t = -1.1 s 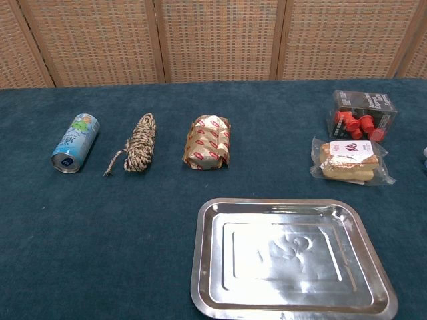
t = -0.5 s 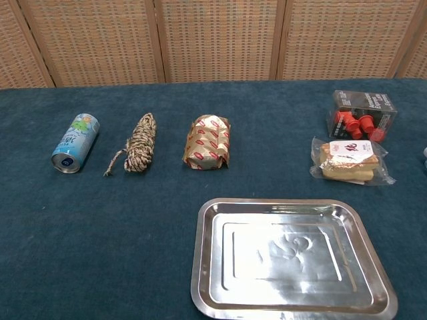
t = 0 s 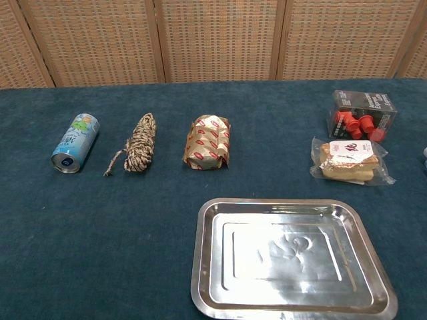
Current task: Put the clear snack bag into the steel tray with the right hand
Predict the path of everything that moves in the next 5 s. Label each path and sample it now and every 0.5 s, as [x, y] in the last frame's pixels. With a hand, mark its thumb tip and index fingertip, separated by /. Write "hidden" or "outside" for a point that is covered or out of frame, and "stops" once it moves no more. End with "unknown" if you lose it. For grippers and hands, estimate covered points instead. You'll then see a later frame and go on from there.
clear snack bag with bread: [350, 162] [350, 162] [350, 162] [350, 162] [350, 162] [350, 162] [353, 164] [357, 169] [367, 169] [329, 173] [299, 183]
right robot hand: outside outside [426, 151]/[403, 107] [412, 159]/[371, 110] [391, 168]/[354, 122] [375, 175]/[340, 129] [367, 178]/[336, 137] [362, 183]/[337, 149] [368, 182]/[346, 149] [333, 187]/[306, 153] [306, 201]/[274, 163]

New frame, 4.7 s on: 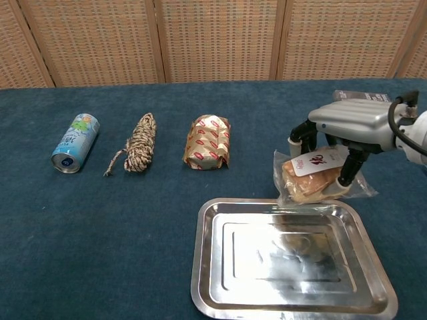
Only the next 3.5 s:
clear snack bag with bread: [318, 175] [287, 188] [280, 213] [289, 233] [298, 240] stops
right robot hand: [324, 193]/[295, 157] [294, 206]/[260, 167] [289, 232]/[253, 191] [301, 249]/[255, 201] [322, 239]/[267, 185] [350, 185]/[299, 130] [426, 131]/[408, 74] outside

